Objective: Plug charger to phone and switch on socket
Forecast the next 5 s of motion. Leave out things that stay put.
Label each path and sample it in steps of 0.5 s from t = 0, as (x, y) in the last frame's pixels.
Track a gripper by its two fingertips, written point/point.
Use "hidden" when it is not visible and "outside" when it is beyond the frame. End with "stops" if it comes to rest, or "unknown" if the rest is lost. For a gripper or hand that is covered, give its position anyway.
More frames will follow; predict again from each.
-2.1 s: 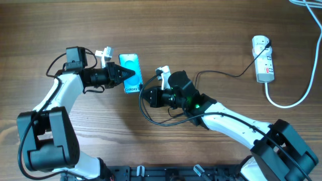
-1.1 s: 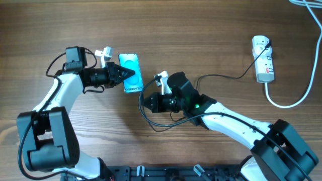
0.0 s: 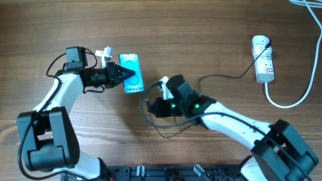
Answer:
blue Galaxy smartphone: (131, 73) (133, 92) (144, 113) (150, 117) (151, 117) (151, 114) (148, 98) (136, 80) (131, 78) stops
black charger cable plug: (148, 104) (194, 95) (200, 94) (200, 94) (200, 94) (200, 94) (199, 95) (184, 100) (147, 111) (135, 112) (136, 108)
robot's left gripper: (134, 73)/(134, 73) (136, 94)/(136, 94) (148, 119)/(148, 118) (156, 119)/(156, 119) (156, 119)/(156, 119) (156, 119)/(156, 119) (153, 98)/(153, 98) (135, 79)/(135, 79) (131, 79)/(131, 79) (131, 79)/(131, 78) (134, 77)/(134, 77)
robot's right gripper: (149, 109)/(149, 109) (198, 96)/(199, 96) (203, 94)/(203, 94) (203, 94)/(203, 94) (203, 94)/(203, 94) (203, 94)/(203, 94) (203, 94)/(204, 94) (180, 105)/(180, 105) (139, 121)/(139, 121) (134, 116)/(135, 116) (139, 111)/(139, 111)

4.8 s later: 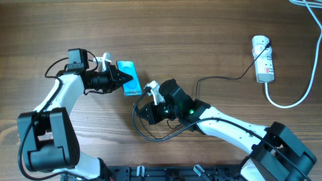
blue Galaxy smartphone: (129, 78) (131, 77) (132, 77) (132, 77) (132, 76) (131, 74) (130, 72) (129, 70) (128, 69) (131, 73) (134, 77)
black charger cable plug: (136, 109) (136, 106) (136, 103) (137, 102) (136, 100) (136, 99) (135, 96) (134, 94) (133, 93) (135, 97) (137, 100)
robot's left gripper: (131, 78)/(131, 78) (134, 77)/(134, 77) (134, 77)/(134, 77) (135, 77)/(135, 77) (134, 76)/(135, 76) (134, 75)/(134, 75) (133, 73)/(133, 73) (131, 70)/(131, 70) (131, 69)/(131, 69) (136, 77)/(136, 77) (136, 77)/(136, 77)
robot's right gripper: (138, 113)/(138, 113) (138, 110)/(139, 110) (138, 107)/(138, 107) (136, 106)/(137, 106) (135, 103)/(136, 103) (136, 101)/(136, 101) (135, 99)/(135, 99) (133, 96)/(134, 96) (133, 95)/(134, 95) (137, 95)/(149, 93) (137, 105)/(150, 102)

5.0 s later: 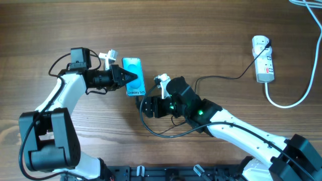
blue Galaxy smartphone: (134, 77) (136, 77) (138, 77) (140, 76) (139, 75) (138, 74) (140, 76) (142, 80) (144, 83) (148, 84) (145, 82)
black charger cable plug: (137, 100) (139, 100) (141, 100) (142, 100) (141, 99) (141, 98) (142, 100) (142, 105) (142, 109) (143, 110) (142, 106)
robot's left gripper: (136, 77)/(136, 77) (143, 78)/(143, 78) (143, 78)/(143, 78) (142, 77)/(142, 77) (141, 75)/(141, 75) (141, 75)/(141, 75) (142, 77)/(142, 77) (144, 79)/(145, 79) (145, 83)/(145, 83) (151, 85)/(151, 86) (148, 83)/(148, 83)
robot's right gripper: (137, 105)/(150, 102) (140, 109)/(148, 108) (141, 108)/(142, 108) (141, 106)/(141, 106) (140, 103)/(140, 103) (140, 103)/(140, 103) (137, 98)/(147, 98) (163, 88)/(181, 91) (178, 84)/(199, 89) stops

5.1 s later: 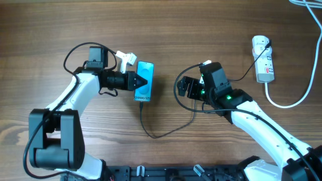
blue Galaxy smartphone: (144, 81) (147, 83) (151, 86) (153, 86) (155, 87) (158, 88) stops
black charger cable plug: (141, 106) (149, 106) (154, 108) (155, 108) (157, 109) (160, 110) stops
robot's left gripper: (146, 82)/(146, 82) (148, 84)/(149, 83) (153, 87)/(154, 87) (152, 87)/(155, 86) (150, 87)/(156, 86) (151, 89)/(156, 88) (150, 87)/(156, 86) (125, 85)/(143, 74) stops
robot's right gripper: (178, 84)/(199, 89) (178, 84)/(199, 89) (178, 84)/(199, 89) (178, 84)/(199, 89) (178, 84)/(199, 89) (178, 84)/(199, 89) (178, 84)/(199, 89) (178, 84)/(199, 89) (178, 84)/(199, 89) (203, 67)/(225, 78) (282, 49)/(301, 70)

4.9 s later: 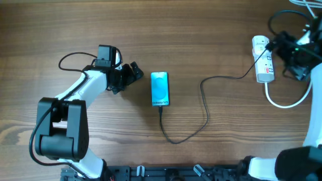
robot's right gripper: (268, 46)/(289, 65) (291, 56)/(305, 78) (276, 64)/(288, 83) (273, 61)/(285, 80) (271, 60)/(283, 78) (271, 59)/(284, 78) (271, 57)/(284, 75) (270, 57)/(284, 75) (269, 58)/(282, 76) (268, 65)/(284, 82) (266, 63)/(284, 77)

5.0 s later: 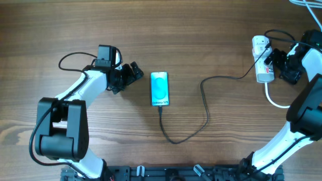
robot's right gripper: (266, 63)/(284, 77) (274, 48)/(293, 62) (274, 48)/(293, 62) (283, 38)/(303, 52) (302, 21)/outside (277, 61)/(298, 76) (260, 69)/(282, 82) (259, 71)/(280, 84) (261, 69)/(283, 82) (277, 67)/(302, 82) (236, 91)/(260, 93)

